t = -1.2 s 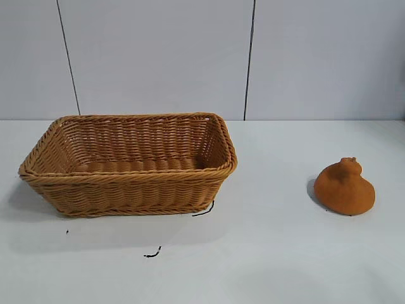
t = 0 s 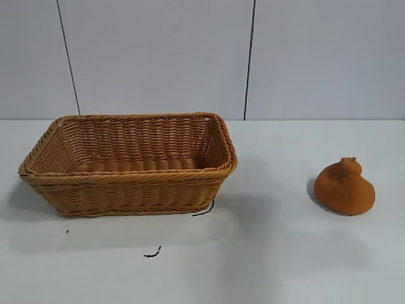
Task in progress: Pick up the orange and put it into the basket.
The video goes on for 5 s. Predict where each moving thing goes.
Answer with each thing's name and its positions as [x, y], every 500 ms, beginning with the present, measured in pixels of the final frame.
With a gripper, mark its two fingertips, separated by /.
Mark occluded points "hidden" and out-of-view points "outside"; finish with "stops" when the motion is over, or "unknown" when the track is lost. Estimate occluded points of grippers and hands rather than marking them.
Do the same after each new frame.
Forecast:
orange plush fruit: [344, 187] [344, 187] [344, 187] [345, 182] [346, 141] [313, 65] [222, 74] [156, 131] [156, 162] [156, 165] [156, 165]
black robot gripper: outside [371, 129]/[399, 127] [328, 171]/[387, 170] [333, 183]/[373, 179] [343, 143]/[361, 133] [310, 70]/[331, 58] [220, 79]/[238, 66] [150, 133]/[172, 123] [139, 128]/[180, 120] [182, 91]/[233, 83] [263, 82]/[311, 78]

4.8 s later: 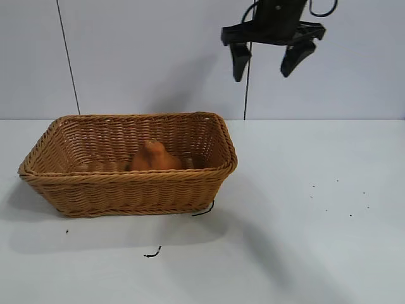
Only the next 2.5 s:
black robot gripper: [238, 82]/[285, 77] [290, 83]/[339, 80] [330, 99]/[384, 96] outside outside outside

